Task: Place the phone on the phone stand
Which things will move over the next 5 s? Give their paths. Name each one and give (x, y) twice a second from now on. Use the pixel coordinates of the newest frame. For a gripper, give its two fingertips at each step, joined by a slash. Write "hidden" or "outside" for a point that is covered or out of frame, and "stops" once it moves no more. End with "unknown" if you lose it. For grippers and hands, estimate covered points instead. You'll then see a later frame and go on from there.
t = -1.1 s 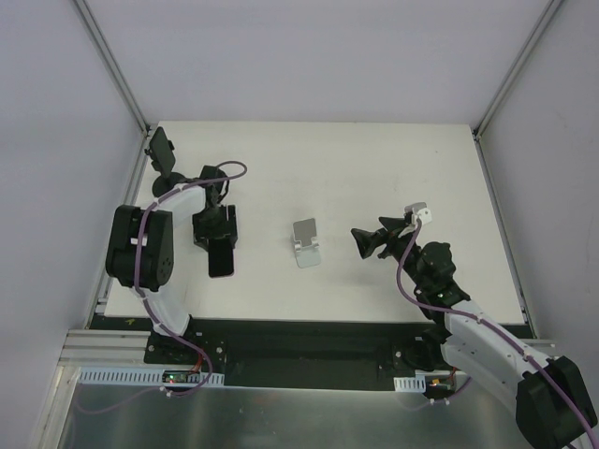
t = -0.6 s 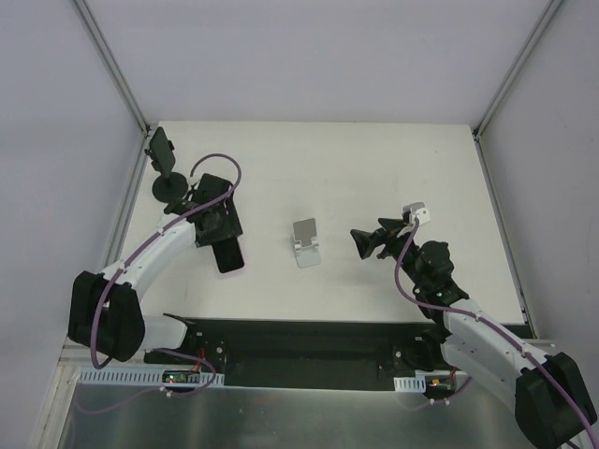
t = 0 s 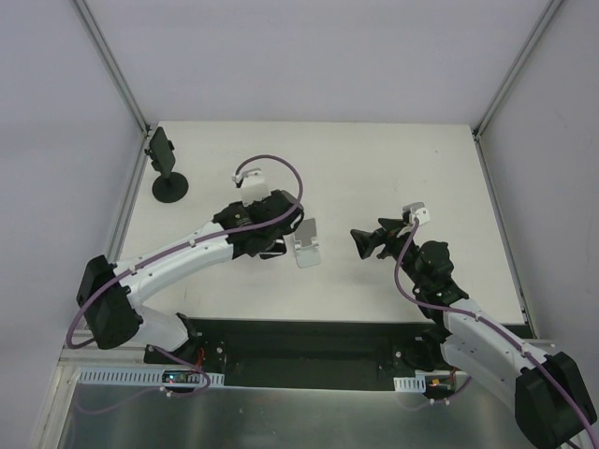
black phone: (269, 246) hidden hidden hidden hidden hidden (305, 224) stops
robot's left gripper: (252, 225)/(277, 219) (285, 216)/(309, 211) (287, 218)/(310, 212) (288, 220)/(311, 213) (289, 220)/(312, 214) (285, 233)/(319, 227) (275, 240)/(307, 243) (291, 231)/(309, 246) (294, 233)/(308, 242) (298, 238)/(310, 243) (304, 237)/(310, 240)
robot's right gripper: (352, 229)/(378, 219) (355, 227)/(382, 218) (365, 225)/(392, 219) stops

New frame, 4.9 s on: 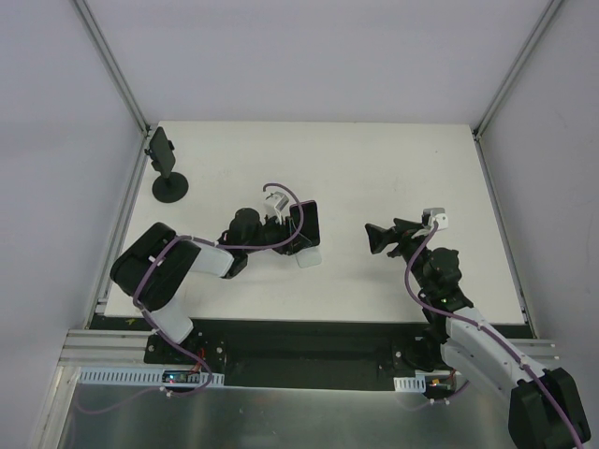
black phone: (305, 224) (298, 221) (242, 210) (164, 219) (159, 209) (161, 202) (162, 202) (163, 206) stops
silver phone stand: (306, 243) (304, 241) (254, 231) hidden hidden (176, 223) stops
robot's left gripper: (303, 237)/(311, 241) (303, 237)/(304, 237) (249, 225)/(251, 225) (171, 227)/(174, 226) (167, 225)/(169, 224) (172, 220)/(174, 219) (171, 219)/(174, 218) (167, 220)/(176, 217) (155, 225)/(180, 213) (156, 234)/(179, 215) (221, 234)/(244, 226)
robot's right gripper: (367, 223)/(394, 218) (366, 224)/(393, 219) (365, 224)/(392, 219) (366, 223)/(393, 218) (367, 224)/(394, 219) (368, 224)/(394, 219) (369, 223)/(395, 219) (369, 223)/(395, 218) (370, 223)/(396, 218) (370, 223)/(396, 218) (384, 222)/(412, 223)

